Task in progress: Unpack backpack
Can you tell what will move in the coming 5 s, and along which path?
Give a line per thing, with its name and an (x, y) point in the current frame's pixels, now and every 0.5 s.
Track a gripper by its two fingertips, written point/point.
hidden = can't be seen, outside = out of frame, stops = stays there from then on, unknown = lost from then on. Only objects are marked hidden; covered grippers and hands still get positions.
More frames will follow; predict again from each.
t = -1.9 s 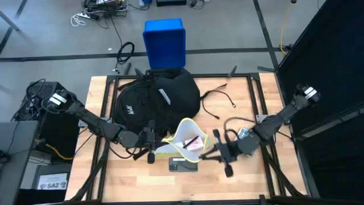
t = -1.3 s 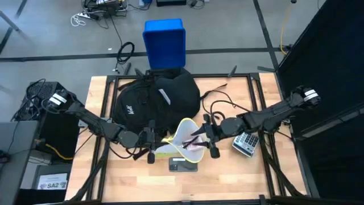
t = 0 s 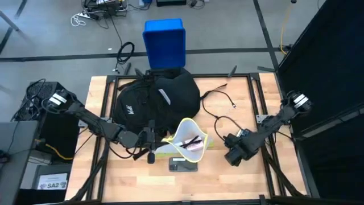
calculator: (247, 142) (243, 139) (226, 129) (201, 136) (189, 142) (188, 143) (189, 144) stops
right gripper: (229, 146)/(232, 137) (233, 141)/(235, 137) (224, 134)/(226, 132) (203, 142)/(204, 140) (189, 144)/(189, 142) (185, 140)/(185, 137) (186, 139)/(185, 133) (187, 138)/(185, 129) (174, 145)/(173, 136) (171, 142)/(173, 134) (171, 142)/(172, 139)

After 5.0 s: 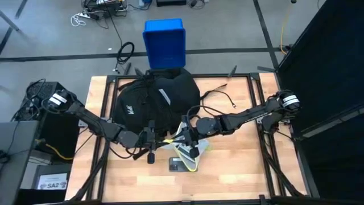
right gripper: (171, 142)/(172, 139) (175, 137)/(174, 136) (177, 136)/(177, 134) (178, 142)/(177, 140) (179, 149)/(178, 146) (178, 148)/(177, 145) (177, 147)/(176, 144) (178, 149)/(177, 145) (179, 148)/(178, 144) (177, 145)/(176, 138) (176, 143)/(175, 137)

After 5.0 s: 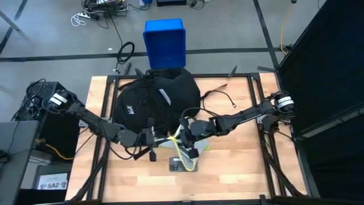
mesh pouch with yellow trim: (184, 144) (184, 144) (184, 143) (180, 140) (178, 137) (178, 136) (173, 140) (173, 143) (177, 143) (206, 144) (215, 146)
calculator: (189, 145) (189, 145) (189, 143) (191, 141) (193, 139) (193, 137) (187, 134) (185, 134) (189, 132) (220, 136) (230, 137)
small pink box: hidden hidden hidden hidden hidden hidden (186, 147) (187, 147) hidden (230, 155) hidden
left gripper: (171, 138)/(171, 140) (171, 138)/(171, 140) (169, 136)/(169, 137) (160, 129)/(161, 130) (153, 124)/(153, 126) (151, 125)/(152, 127) (154, 134)/(155, 136) (157, 140)/(158, 143) (162, 141)/(161, 145) (160, 134)/(161, 143) (152, 127)/(158, 137)
right gripper: (176, 143)/(175, 137) (178, 143)/(177, 141) (192, 143)/(192, 140) (205, 145)/(206, 140) (220, 145)/(222, 139) (225, 145)/(227, 139) (213, 147)/(217, 141) (188, 148)/(193, 143) (185, 144)/(187, 141) (202, 146)/(204, 144) (213, 149)/(216, 146)

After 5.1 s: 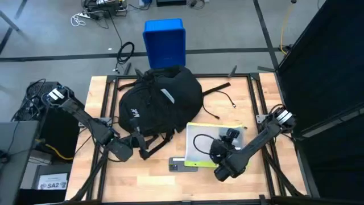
black backpack: (160, 101) (160, 101) (161, 103) (163, 105) (166, 108) (171, 115) (175, 121) stops
left gripper: (150, 126)/(158, 136) (147, 127)/(153, 134) (150, 131)/(155, 135) (155, 135)/(159, 138) (160, 139)/(163, 140) (166, 141)/(168, 142) (170, 142)/(172, 143) (169, 142)/(172, 143) (169, 141)/(171, 142) (168, 140)/(170, 141) (160, 140)/(163, 142)
right gripper: (214, 150)/(218, 146) (201, 150)/(204, 143) (196, 150)/(200, 142) (194, 150)/(197, 142) (192, 150)/(195, 142) (189, 155)/(192, 147) (187, 159)/(189, 150) (184, 155)/(187, 147) (182, 150)/(184, 143) (184, 143)/(185, 139) (184, 139)/(185, 137)

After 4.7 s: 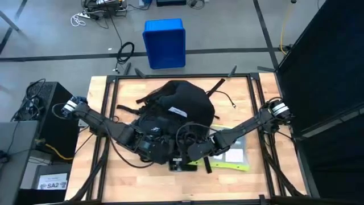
black backpack: (173, 120) (173, 120) (173, 120) (170, 122) (168, 123) stops
left gripper: (167, 140)/(170, 141) (155, 141)/(158, 144) (143, 142)/(147, 147) (143, 154)/(146, 162) (153, 169)/(152, 176) (152, 166)/(151, 172) (146, 153)/(146, 161) (142, 146)/(144, 152) (141, 139)/(142, 144) (144, 136)/(144, 139) (148, 140)/(148, 141)

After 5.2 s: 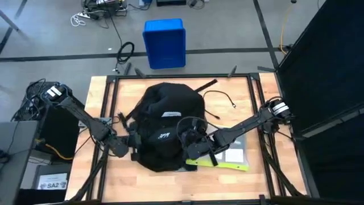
black backpack: (168, 126) (157, 147) (168, 141) (161, 134) (156, 128) stops
mesh pouch with yellow trim: (217, 146) (217, 146) (217, 146) (217, 146) (217, 146) (217, 146) (217, 146) (217, 146) (217, 146) (218, 146) (221, 140)
calculator: (234, 138) (234, 138) (234, 138) (234, 138) (234, 138) (234, 138) (234, 138) (234, 138) (234, 138) (234, 138) (238, 133)
left gripper: (150, 142)/(150, 143) (152, 154)/(152, 156) (150, 145)/(150, 146) (143, 135)/(143, 137) (137, 128)/(138, 130) stops
right gripper: (183, 136)/(184, 134) (177, 132)/(179, 129) (189, 137)/(191, 129) (181, 126)/(182, 119) (178, 122)/(179, 115) (197, 141)/(198, 134) (212, 155)/(214, 147) (201, 166)/(205, 159) (197, 169)/(200, 163) (200, 165)/(202, 163) (202, 157)/(204, 154)

